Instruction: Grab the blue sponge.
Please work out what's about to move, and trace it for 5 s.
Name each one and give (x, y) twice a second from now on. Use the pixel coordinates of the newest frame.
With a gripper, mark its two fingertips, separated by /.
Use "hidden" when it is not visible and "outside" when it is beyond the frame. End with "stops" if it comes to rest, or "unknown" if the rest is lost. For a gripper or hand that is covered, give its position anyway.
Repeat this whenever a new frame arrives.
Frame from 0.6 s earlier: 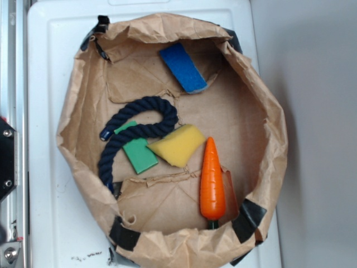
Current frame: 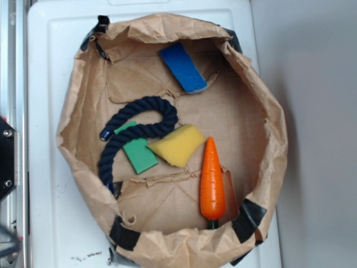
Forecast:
black robot gripper: outside outside outside (150, 187)/(164, 95) (159, 192)/(177, 99) (171, 193)/(199, 101) (171, 171)/(195, 79) (166, 162)/(196, 74) (161, 153)/(196, 69) (159, 145)/(198, 65) (166, 136)/(209, 66)

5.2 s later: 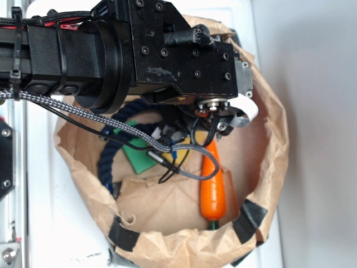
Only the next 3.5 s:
blue sponge: hidden hidden hidden (183, 67) (180, 66) (177, 65) (170, 69) (165, 71)
black robot gripper: (166, 136)/(209, 66) (169, 133)/(212, 66) (173, 127)/(215, 65) (178, 118)/(215, 62) (177, 111)/(209, 62) (176, 106)/(203, 62) (173, 103)/(198, 63) (171, 102)/(195, 64)

